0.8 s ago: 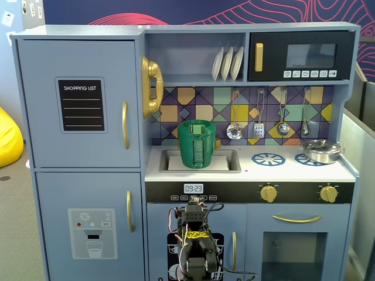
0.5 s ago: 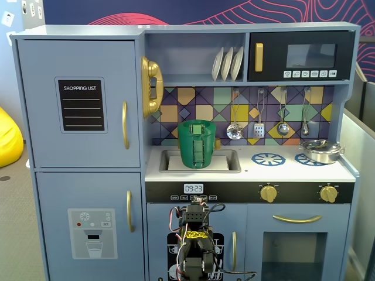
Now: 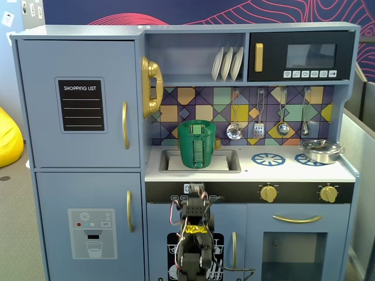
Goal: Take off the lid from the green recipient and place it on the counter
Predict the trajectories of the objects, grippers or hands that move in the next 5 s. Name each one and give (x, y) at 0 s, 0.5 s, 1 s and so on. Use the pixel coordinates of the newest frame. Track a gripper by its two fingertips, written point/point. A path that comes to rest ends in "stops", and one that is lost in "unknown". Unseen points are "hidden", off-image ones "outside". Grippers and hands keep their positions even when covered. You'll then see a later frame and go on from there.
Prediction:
green plastic lid: (197, 126) (197, 126) (197, 126) (197, 126) (197, 126) (197, 125) (205, 122) (231, 122) (268, 144) (270, 159) (267, 162)
robot gripper: (195, 202)/(199, 202) (193, 146)/(202, 146) (192, 137)/(206, 135) (191, 131)/(208, 128) (191, 129)/(206, 128) (191, 128)/(204, 127) (197, 124)/(209, 125) (220, 123)/(231, 125) (256, 144)/(265, 148) (258, 159)/(267, 161) (246, 162)/(256, 164)

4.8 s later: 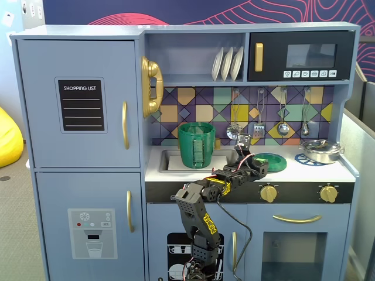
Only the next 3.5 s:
robot gripper: (255, 162)/(265, 164) (231, 161)/(242, 163) (208, 160)/(219, 161) (194, 175)/(203, 175) (195, 207)/(198, 207) (195, 223)/(198, 223) stops

